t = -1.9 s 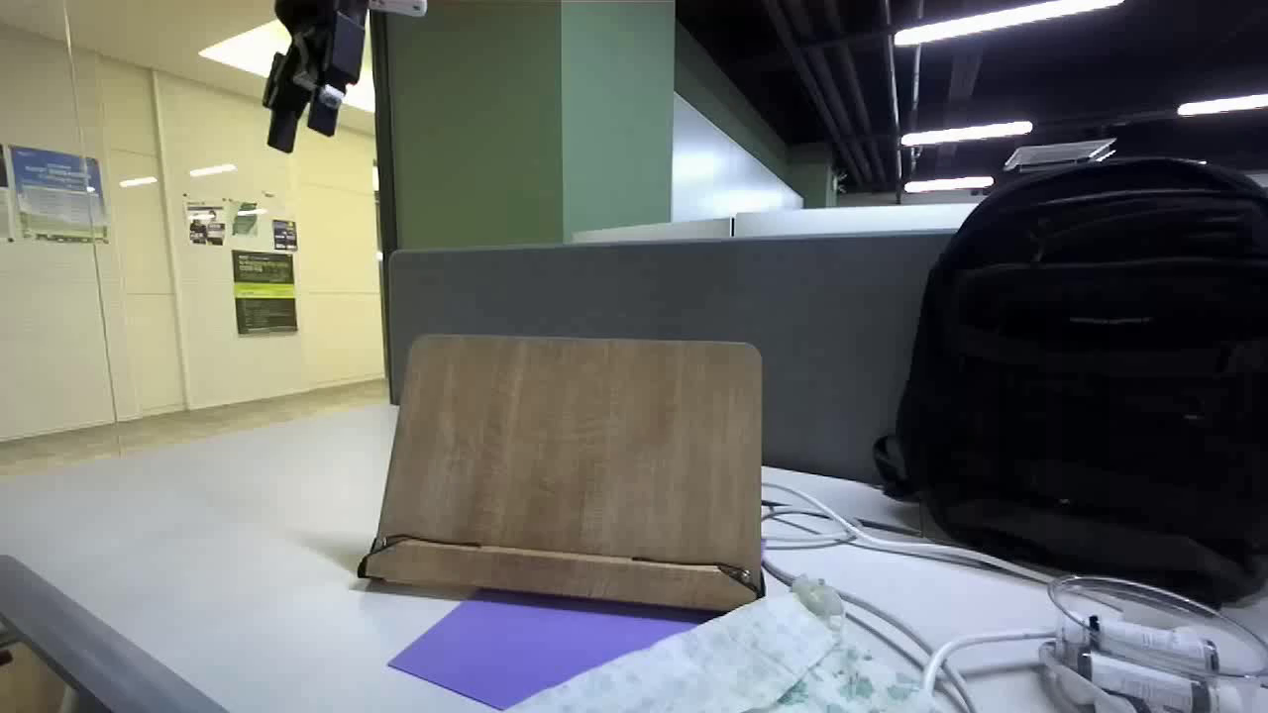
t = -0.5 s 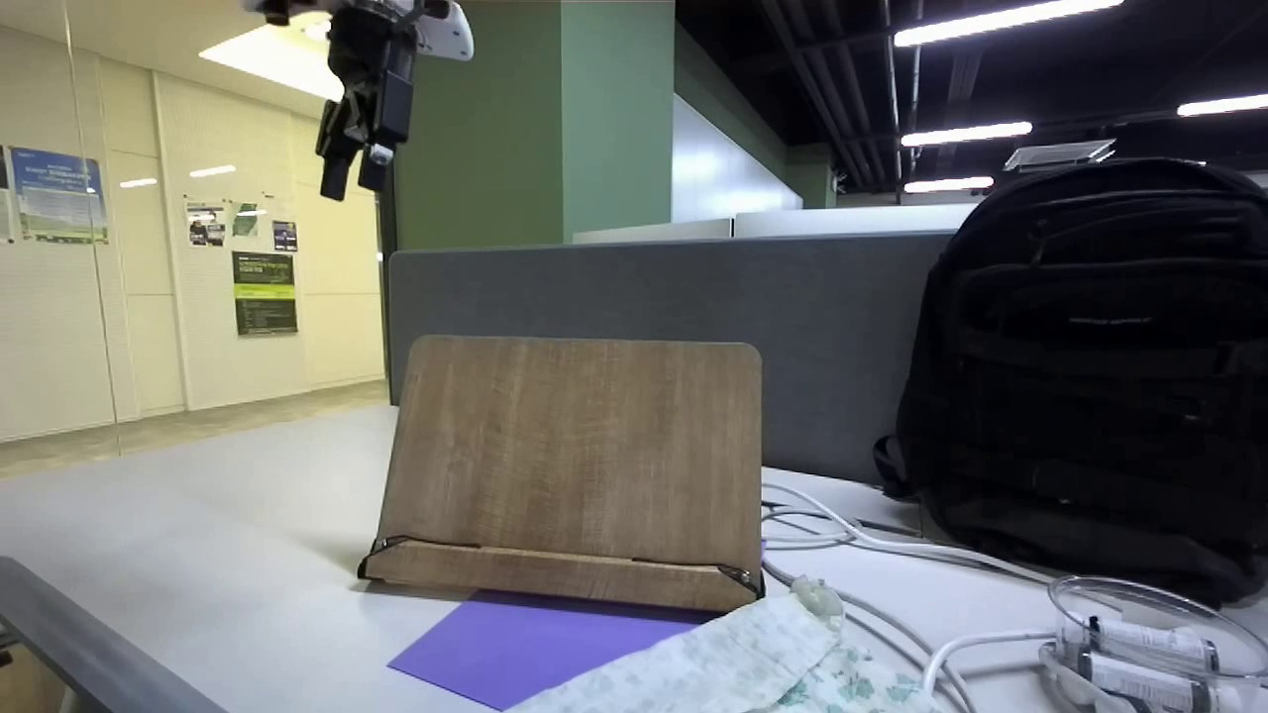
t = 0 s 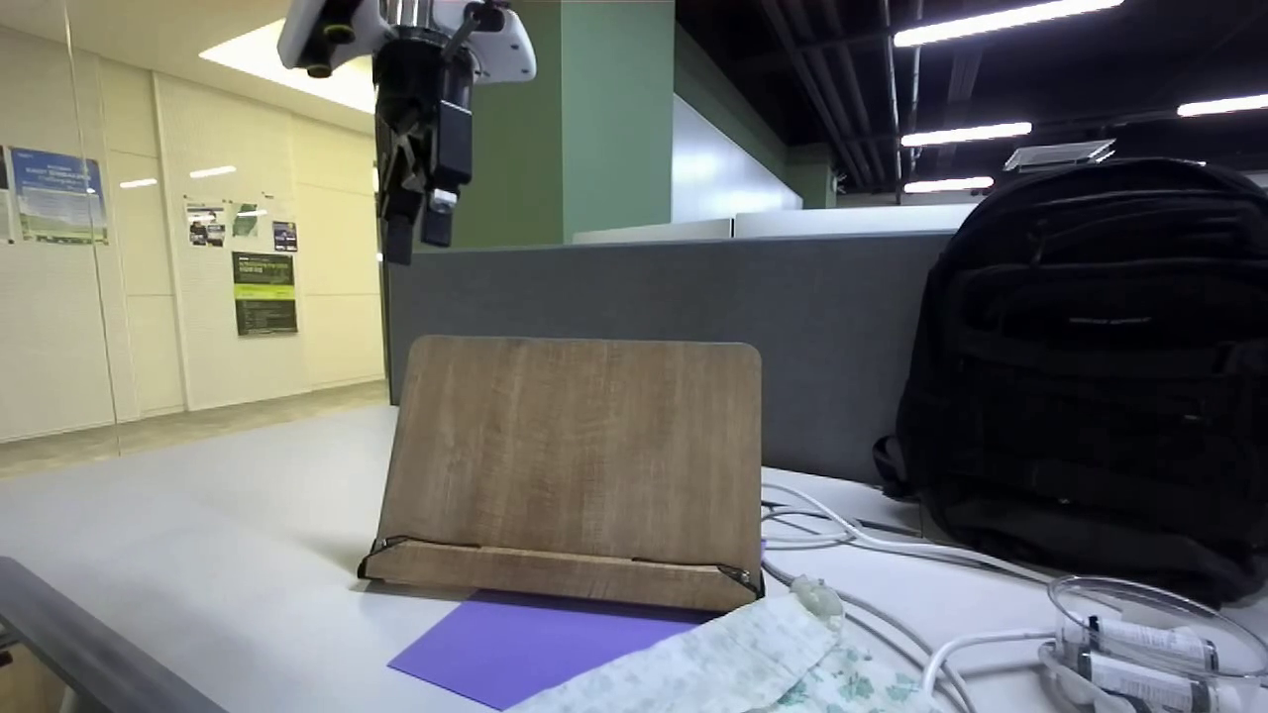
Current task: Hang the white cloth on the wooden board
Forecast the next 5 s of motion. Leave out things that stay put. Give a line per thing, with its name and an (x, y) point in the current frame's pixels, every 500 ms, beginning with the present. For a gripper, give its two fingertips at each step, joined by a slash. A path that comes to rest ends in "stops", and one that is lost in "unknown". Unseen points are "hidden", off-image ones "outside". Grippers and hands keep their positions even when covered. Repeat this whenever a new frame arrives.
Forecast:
gripper: (436, 244)/(399, 262) (446, 241)/(409, 257) (538, 311)/(494, 312) (583, 388)/(538, 373) (643, 417)/(589, 399) (719, 564)/(650, 526) (746, 701)/(674, 632) (732, 704)/(663, 640) outside/(665, 669) outside/(682, 705) (705, 701)/(703, 698)

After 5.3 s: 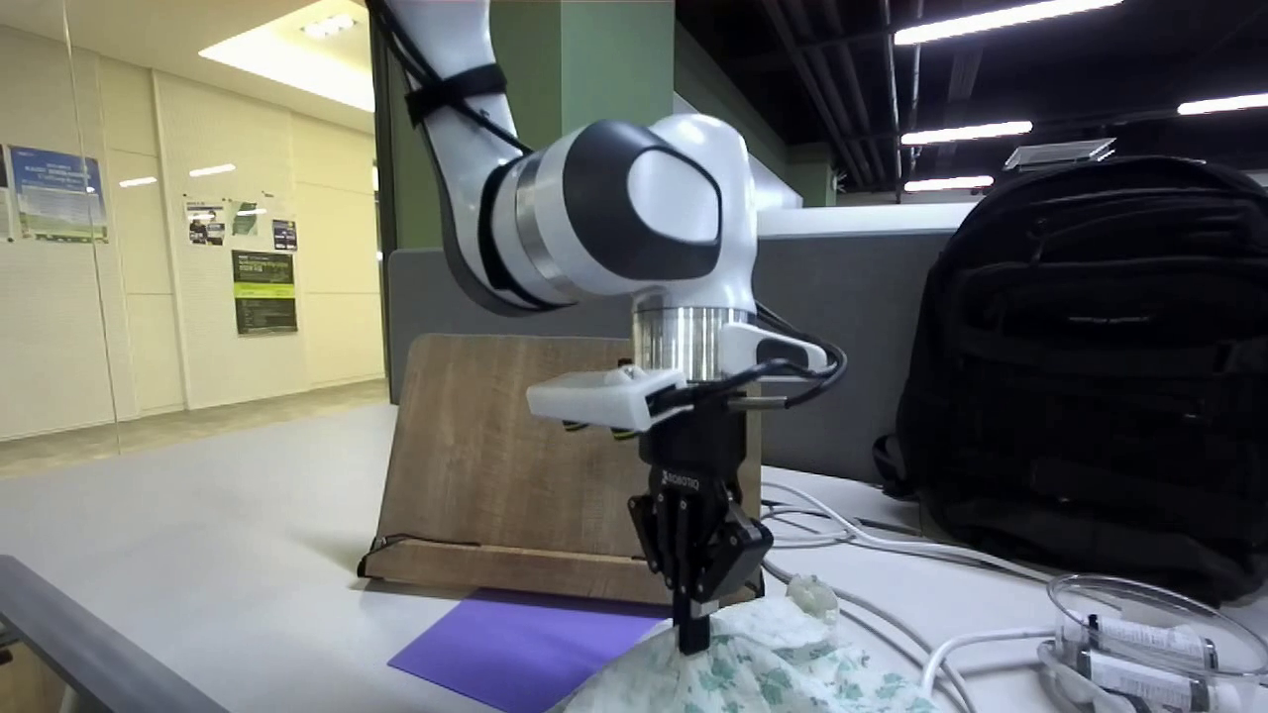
white cloth with green pattern: (737, 677) (673, 592) (616, 444) (640, 366) (634, 312) (617, 309) (608, 345) (605, 347) (616, 355) stops
gripper: (696, 648)/(694, 646) (643, 480)/(641, 480) (605, 337)/(603, 337) (632, 278)/(630, 279) (622, 211)/(621, 212) (606, 233)/(605, 234) (595, 284)/(594, 284) (598, 288)/(598, 288) (632, 308)/(633, 308) (655, 303)/(656, 302) (641, 306)/(643, 306)

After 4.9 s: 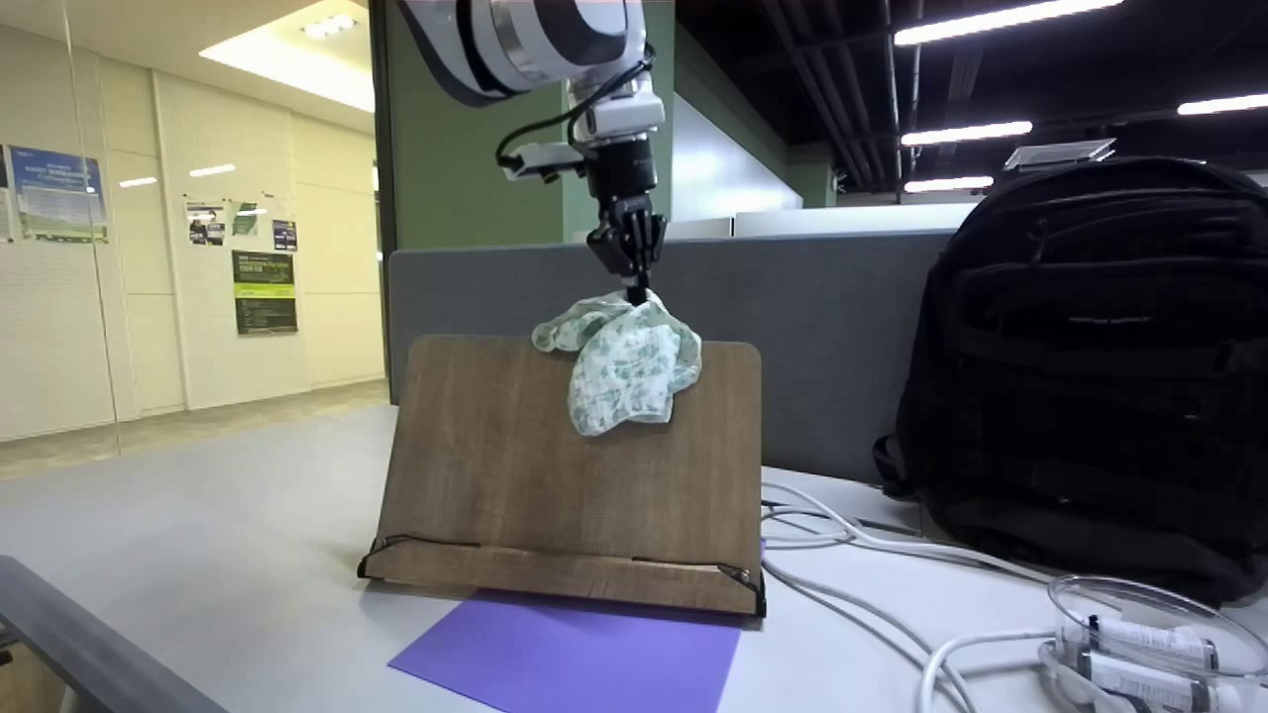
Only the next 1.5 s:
gripper: (641, 305)/(642, 304) (645, 313)/(647, 312) (641, 313)/(643, 312) (615, 339)/(617, 338)

